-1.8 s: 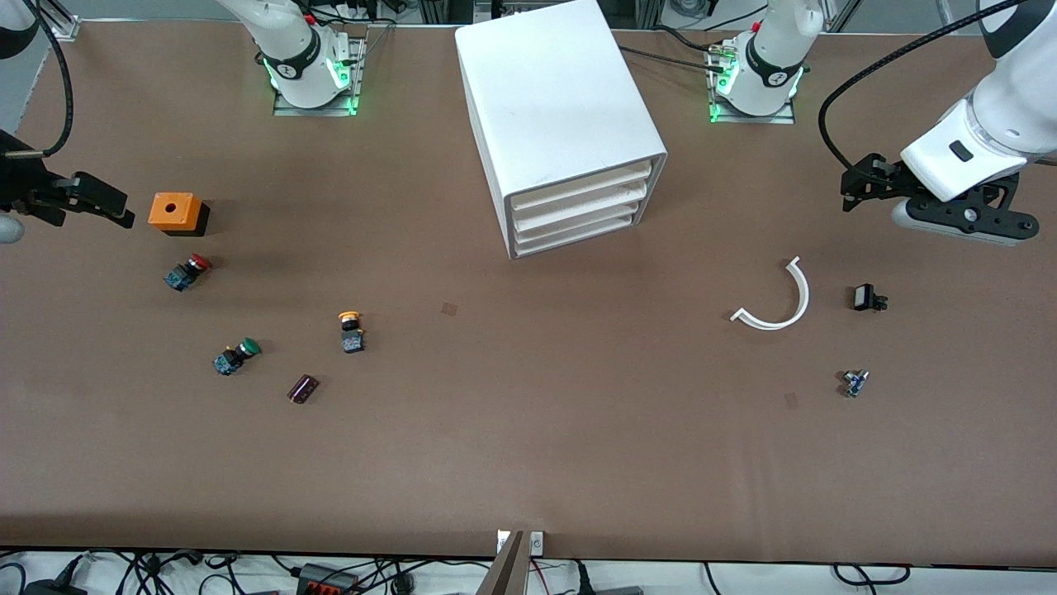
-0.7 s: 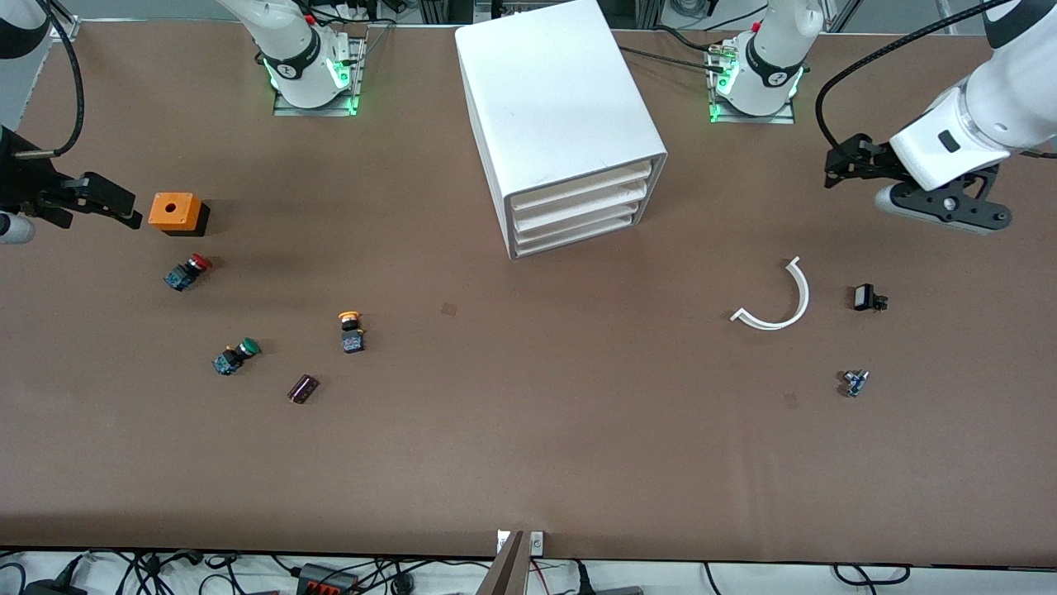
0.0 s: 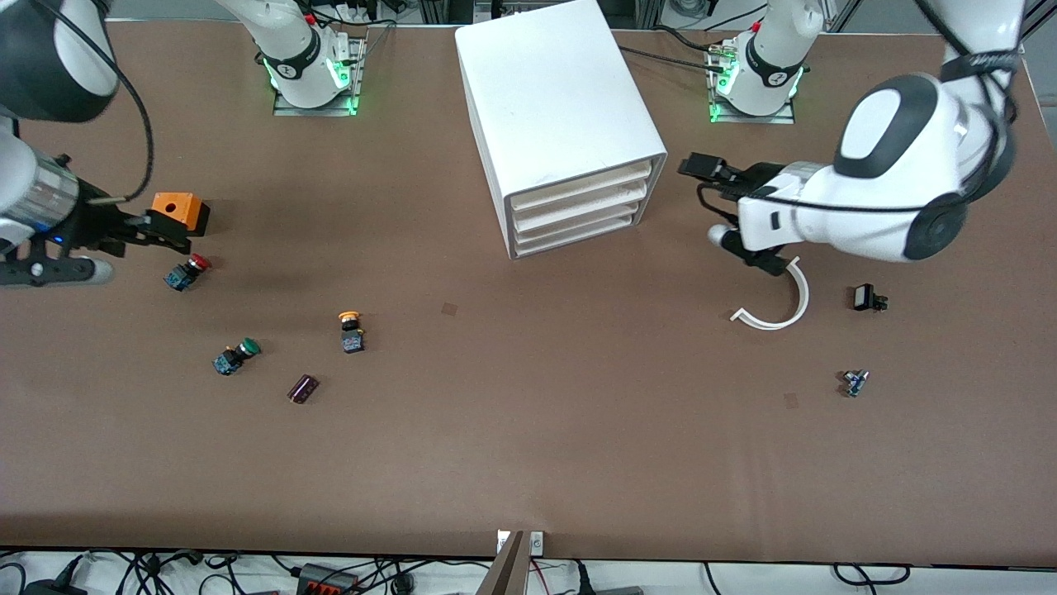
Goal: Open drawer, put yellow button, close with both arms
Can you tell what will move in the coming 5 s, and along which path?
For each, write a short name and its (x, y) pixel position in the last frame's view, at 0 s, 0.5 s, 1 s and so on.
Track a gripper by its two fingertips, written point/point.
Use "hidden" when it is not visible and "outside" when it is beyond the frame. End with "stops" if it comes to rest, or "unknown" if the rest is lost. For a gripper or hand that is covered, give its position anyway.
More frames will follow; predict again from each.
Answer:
white drawer: (565, 126) (565, 126) (565, 126) (565, 126) (565, 126) (568, 135) (572, 145) (587, 185) (595, 208) stops
robot's left gripper: (683, 167)/(722, 191) (637, 186)/(657, 218) (622, 180)/(630, 205) (610, 170)/(618, 193) (605, 171)/(611, 188) (604, 173)/(605, 178) (612, 197)/(613, 202) (629, 231)/(630, 236) (645, 256)/(650, 273) (694, 264)/(716, 296) (748, 272)/(790, 298)
robot's right gripper: (123, 250)/(184, 248) (202, 297)/(256, 291) (273, 325)/(322, 316) (304, 337)/(350, 328) (322, 343)/(366, 335) (327, 345)/(368, 338) (340, 344)/(359, 340) (335, 352)/(355, 348) (333, 338)/(357, 332) (399, 314)/(424, 305) (516, 247)/(541, 238)

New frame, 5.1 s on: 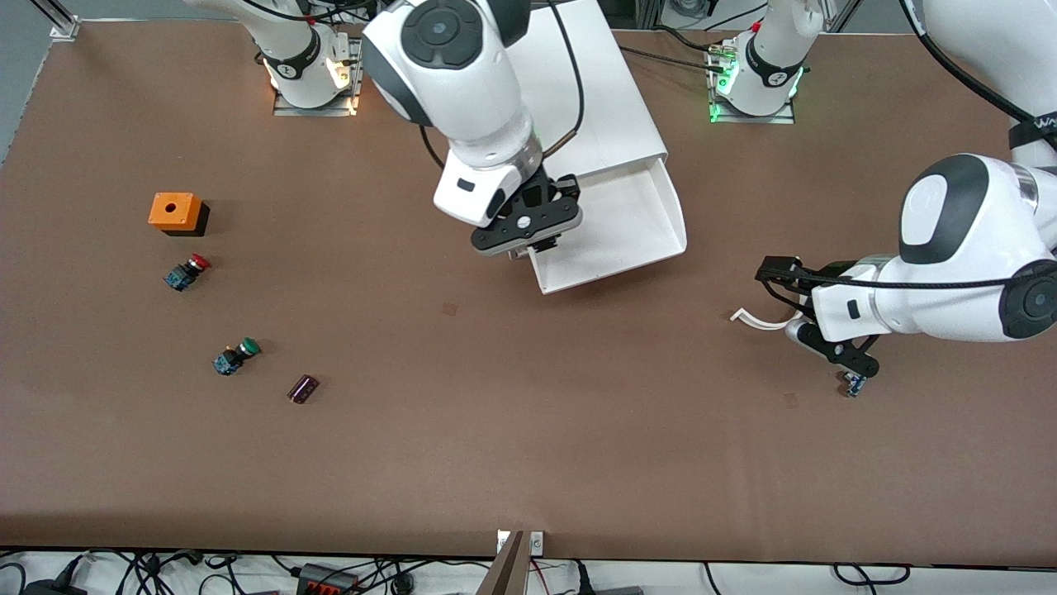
yellow push button: hidden hidden hidden hidden (585, 221) (585, 221) (585, 221) (585, 221) (584, 217) (575, 187) hidden
white drawer: (595, 210) (595, 210) (595, 210) (595, 210) (595, 210) (595, 210) (595, 210) (595, 209) (593, 205) (582, 172) (572, 147)
robot's left gripper: (761, 275)/(806, 300) (784, 295)/(839, 301) (782, 309)/(837, 305) (782, 313)/(837, 310) (781, 313)/(836, 310) (757, 327)/(812, 327) (669, 330)/(721, 321) (611, 307)/(659, 299) (590, 283)/(637, 275) (586, 247)/(634, 239) (578, 226)/(626, 221)
robot's right gripper: (531, 241)/(556, 233) (572, 235)/(594, 229) (576, 234)/(598, 229) (576, 235)/(598, 231) (557, 237)/(609, 227) (438, 270)/(500, 268) (269, 323)/(330, 324) (158, 333)/(220, 334) (75, 317)/(142, 321) (27, 287)/(100, 292) (16, 257)/(89, 263)

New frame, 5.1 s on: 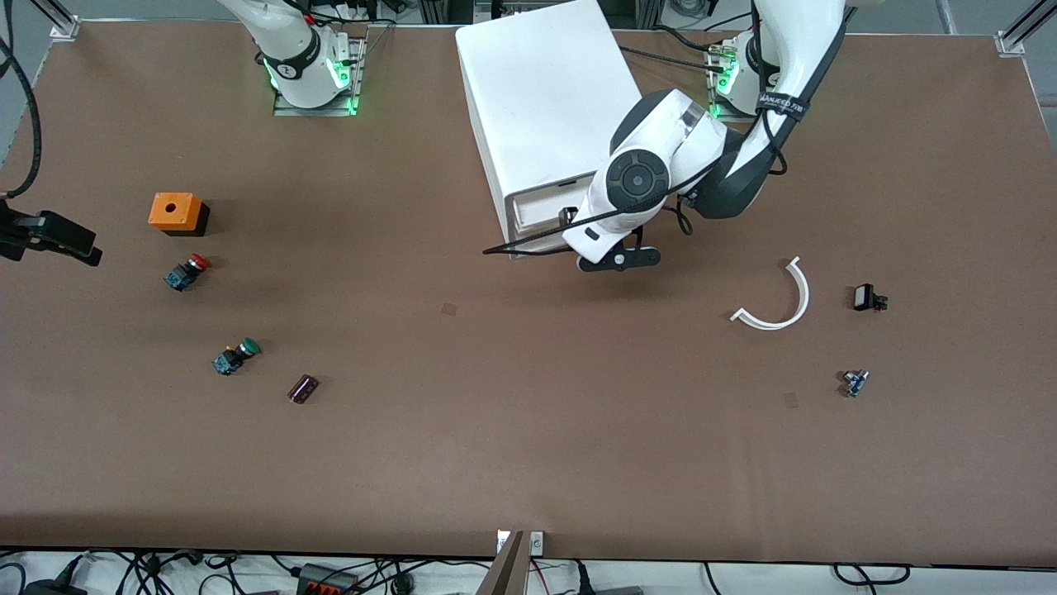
robot's left gripper: (576, 221)/(624, 216) (568, 206)/(615, 201) (569, 204)/(617, 200) (643, 253)/(695, 248) (767, 261)/(827, 266) (868, 246)/(933, 262) (870, 219)/(937, 234) (870, 212)/(938, 227) (870, 212)/(938, 227) (869, 212)/(937, 226) (867, 208)/(934, 218)
robot's right gripper: (24, 254)/(96, 259) (44, 236)/(113, 240) (43, 231)/(112, 235) (47, 228)/(116, 232) (49, 228)/(118, 232) (51, 228)/(119, 232) (52, 229)/(120, 233) (53, 229)/(120, 233) (55, 228)/(123, 231) stops

